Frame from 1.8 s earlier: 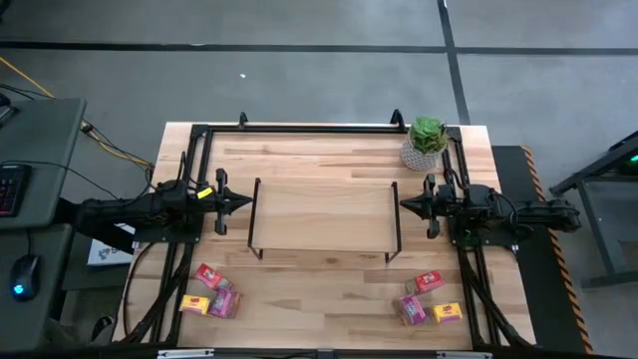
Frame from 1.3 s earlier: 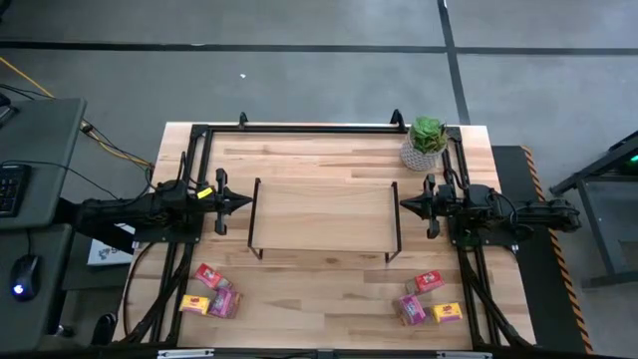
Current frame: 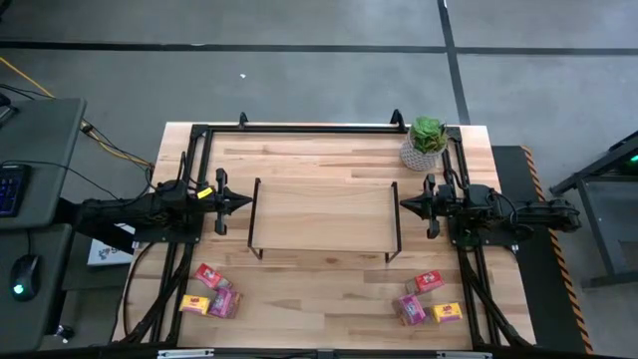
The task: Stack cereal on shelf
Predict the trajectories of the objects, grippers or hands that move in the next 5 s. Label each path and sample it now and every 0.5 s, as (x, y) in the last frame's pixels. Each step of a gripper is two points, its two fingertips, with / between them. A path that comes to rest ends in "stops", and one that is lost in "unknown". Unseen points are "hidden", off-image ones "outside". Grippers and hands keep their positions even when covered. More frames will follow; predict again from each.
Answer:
robot's right gripper: (400, 203)/(400, 203) (400, 203)/(400, 203) (400, 203)/(400, 203) (400, 203)/(400, 203) (423, 181)/(423, 181) (422, 192)/(421, 191) (407, 192)/(405, 177) (418, 240)/(421, 229) (431, 272)/(436, 257) (433, 280)/(436, 261) (436, 284)/(435, 266)

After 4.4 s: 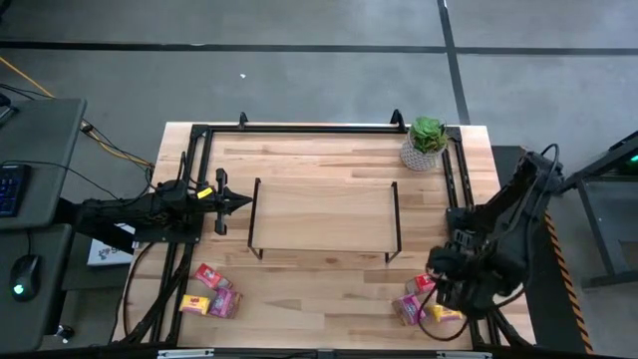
red cereal box: (425, 283) (425, 283) hidden hidden hidden hidden hidden hidden (421, 273) (419, 268) (416, 262)
robot's right gripper: (431, 279)/(435, 261) (437, 284)/(437, 266) (433, 289)/(432, 271) (430, 292)/(429, 273) (428, 290)/(427, 272) (427, 288)/(425, 270) (428, 286)/(427, 268) (431, 286)/(429, 268) (421, 280)/(421, 263) (419, 279)/(422, 262) (418, 265)/(424, 249)

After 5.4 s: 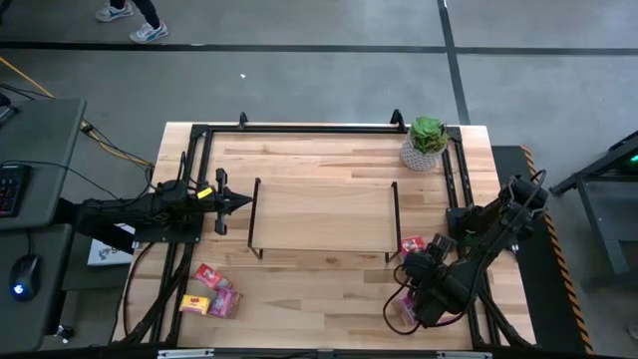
robot's right gripper: (416, 267)/(424, 252) (440, 255)/(445, 248) (435, 251)/(436, 251) (425, 269)/(425, 269) (426, 275)/(426, 275) (427, 277)/(427, 277) (429, 277)/(429, 277) (429, 272)/(429, 272) (427, 269)/(427, 269) stops

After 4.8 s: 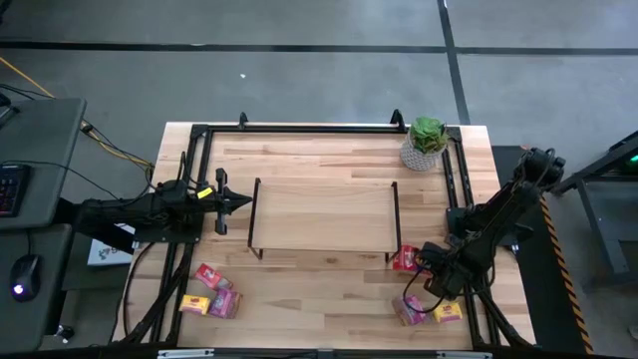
robot's right gripper: (431, 268)/(431, 268) (423, 262)/(423, 262) (415, 262)/(415, 262) (409, 258)/(409, 258) (405, 256)/(405, 256) (415, 253)/(416, 251) (414, 255)/(421, 245) (407, 262)/(421, 251) (400, 264)/(415, 252) (398, 259)/(415, 250) (399, 258)/(414, 250)

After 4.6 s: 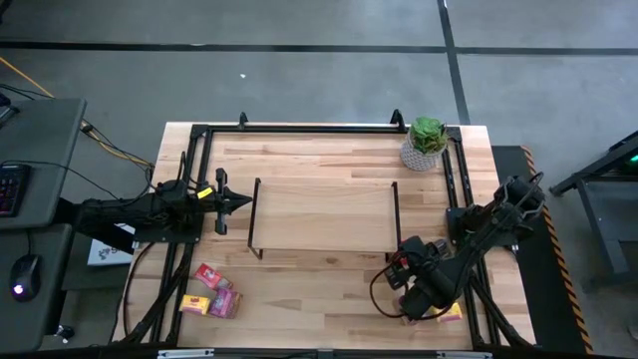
red cereal box: (403, 255) (406, 256) (409, 256) (413, 256) (410, 269) (390, 273) (371, 243) (372, 224) (373, 206) (374, 194) (375, 191)
robot's right gripper: (397, 258)/(414, 249) (400, 258)/(413, 251) (412, 259)/(421, 253) (418, 256)/(426, 248) (416, 267)/(421, 258) (400, 278)/(400, 265) (384, 231)/(384, 216) (386, 201)/(388, 188) (380, 204)/(381, 192) (385, 194)/(384, 182) (387, 193)/(386, 181)

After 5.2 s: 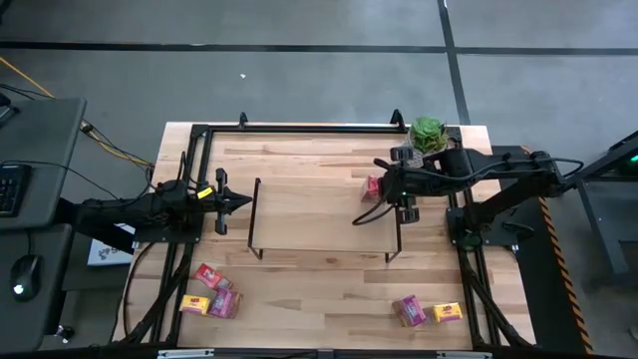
robot's right gripper: (385, 193)/(384, 181) (380, 194)/(378, 181) (378, 193)/(377, 181) (378, 196)/(376, 184) (378, 195)/(377, 183) (379, 198)/(377, 179) (379, 198)/(377, 175) (380, 198)/(377, 175) (380, 201)/(376, 177) (378, 208)/(377, 185) (387, 237)/(377, 213)

